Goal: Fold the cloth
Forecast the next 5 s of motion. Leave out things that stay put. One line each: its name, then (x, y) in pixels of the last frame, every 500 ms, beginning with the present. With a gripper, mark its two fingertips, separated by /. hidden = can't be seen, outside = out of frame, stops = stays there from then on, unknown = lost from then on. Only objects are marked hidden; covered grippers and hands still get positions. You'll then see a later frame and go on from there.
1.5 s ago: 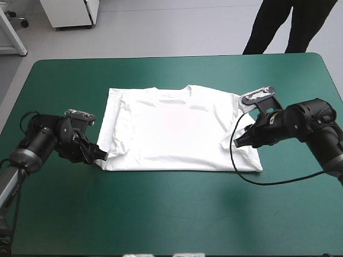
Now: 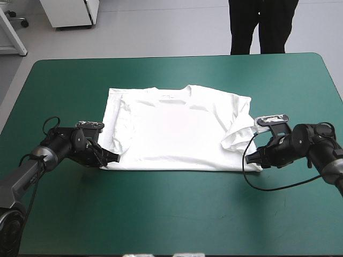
white T-shirt: (178, 130) (178, 130) (178, 130) (177, 134) (175, 139) (177, 125) (176, 120) stops
left gripper: (103, 166)/(107, 163) (103, 166)/(106, 164) (104, 166)/(106, 164) (97, 168)/(99, 167) (89, 171)/(91, 170) (106, 124)/(108, 123) (113, 110)/(115, 109) (120, 109)/(122, 108) (131, 108)/(133, 106) (156, 113)/(158, 112) (162, 120)/(164, 119)
right gripper: (264, 168)/(262, 163) (261, 170)/(258, 165) (257, 171)/(255, 168) (258, 167)/(256, 164) (259, 162)/(258, 159) (252, 122)/(251, 120) (247, 111)/(246, 108) (259, 103)/(257, 100) (277, 92)/(273, 88) (296, 113)/(291, 109) (281, 117)/(274, 111)

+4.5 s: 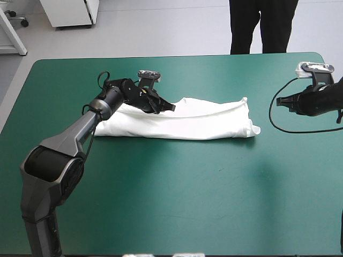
white T-shirt: (176, 120) (176, 120) (176, 120) (175, 119) (169, 116) (161, 114) (142, 117) (136, 119) stops
left gripper: (157, 114)/(159, 112) (162, 120)/(164, 119) (162, 120)/(165, 119) (162, 120)/(165, 119) (149, 107)/(152, 106) (133, 92)/(135, 91) (63, 100)/(66, 98) (62, 104)/(66, 101) (64, 103)/(67, 100) (66, 102)/(69, 100) (68, 101)/(70, 99)
right gripper: (297, 114)/(292, 110) (279, 116)/(273, 111) (251, 122)/(248, 114) (240, 124)/(239, 119) (223, 114)/(223, 110) (203, 101)/(202, 99) (138, 108)/(138, 106) (123, 121)/(120, 116) (154, 120)/(150, 114) (168, 122)/(165, 116) (167, 126)/(165, 121)

